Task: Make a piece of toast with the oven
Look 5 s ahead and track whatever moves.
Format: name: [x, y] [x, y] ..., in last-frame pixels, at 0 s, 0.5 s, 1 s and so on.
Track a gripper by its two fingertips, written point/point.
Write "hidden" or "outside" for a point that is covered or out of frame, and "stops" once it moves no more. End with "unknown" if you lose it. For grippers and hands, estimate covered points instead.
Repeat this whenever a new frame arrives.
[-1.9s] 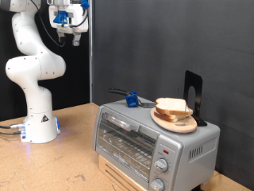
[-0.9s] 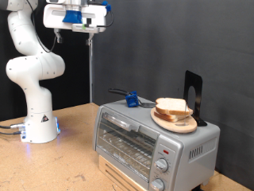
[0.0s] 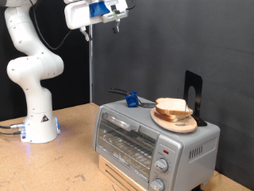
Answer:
glass toaster oven door: [125, 144] [125, 144] [125, 144] [125, 144] [125, 144] [125, 144] [125, 144] [124, 144] [121, 145] [118, 146] [113, 152]
gripper: [91, 40]/[114, 34] [94, 44]/[112, 35] [97, 49]/[113, 39] [94, 69]/[112, 57] [84, 91]/[104, 79] [85, 93]/[104, 80] [86, 108]/[105, 95] [88, 123]/[108, 111] [85, 127]/[106, 115] [70, 133]/[93, 122] [65, 149]/[91, 138]

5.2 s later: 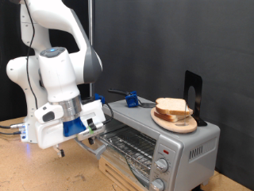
glass toaster oven door: [110, 154] [109, 157] [105, 163] [102, 169] [100, 174] [98, 178] [97, 181] stops
gripper: [64, 155]/[90, 144] [61, 161]/[87, 150] [53, 164]/[79, 153] [44, 171]/[71, 162] [42, 183]/[70, 175] outside/[69, 189] outside/[57, 189] [34, 189]/[61, 176] [58, 157]/[78, 137] [70, 129]/[90, 110] [87, 116]/[103, 95]

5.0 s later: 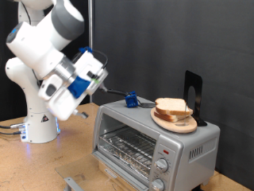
gripper: [87, 116]/[103, 95] [108, 95]/[119, 76] [113, 85]/[123, 68] [126, 71]/[126, 59] [126, 55]/[126, 48] [127, 62]/[127, 57] [124, 77]/[124, 72] [125, 91]/[125, 84] [130, 100]/[129, 93] [133, 103]/[131, 96] [133, 102]/[133, 98]

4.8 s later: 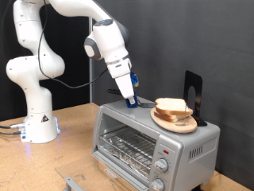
spatula with blue grip block: [133, 99] [135, 99] [139, 92] [141, 84] [127, 85] [110, 91] [115, 89] [120, 87] [126, 89] [129, 88] [132, 90]
gripper: [133, 102]/[132, 97] [133, 102]/[133, 99] [137, 95]/[136, 91] [138, 87]/[138, 84] [121, 89]/[123, 86] [104, 96]/[108, 92] [109, 93]/[112, 88] [115, 91]/[117, 87] [122, 93]/[124, 89] [124, 91]/[127, 88] [126, 94]/[129, 89]

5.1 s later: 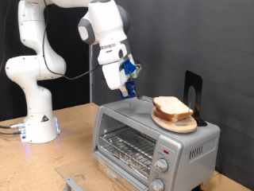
spatula with blue grip block: [132, 91] [139, 95] [143, 99] [148, 101] [146, 97] [144, 97] [143, 98] stops
slice of white bread: [172, 107] [171, 108] [171, 109] [173, 109] [171, 110] [170, 111] stops
gripper: [127, 95]/[130, 90] [134, 100]/[137, 95] [138, 103]/[141, 99] [144, 105]/[147, 102] [143, 101]/[145, 98] [140, 100]/[142, 97] [140, 101]/[141, 98] [139, 104]/[140, 100] stops

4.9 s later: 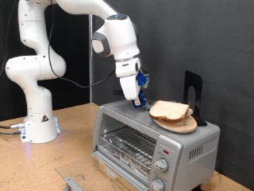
spatula with blue grip block: [142, 99] [143, 96] [138, 89] [123, 84] [105, 87] [93, 87] [90, 89] [84, 104] [85, 110] [92, 117] [100, 121]
gripper: [139, 103]/[140, 99] [140, 101]/[141, 97] [136, 93]/[136, 89] [119, 88]/[121, 85] [103, 90]/[106, 86] [88, 90]/[87, 87] [88, 92]/[87, 91] [83, 107]/[80, 106] [83, 114]/[81, 112] [90, 120]/[87, 117] [98, 127]/[94, 124]

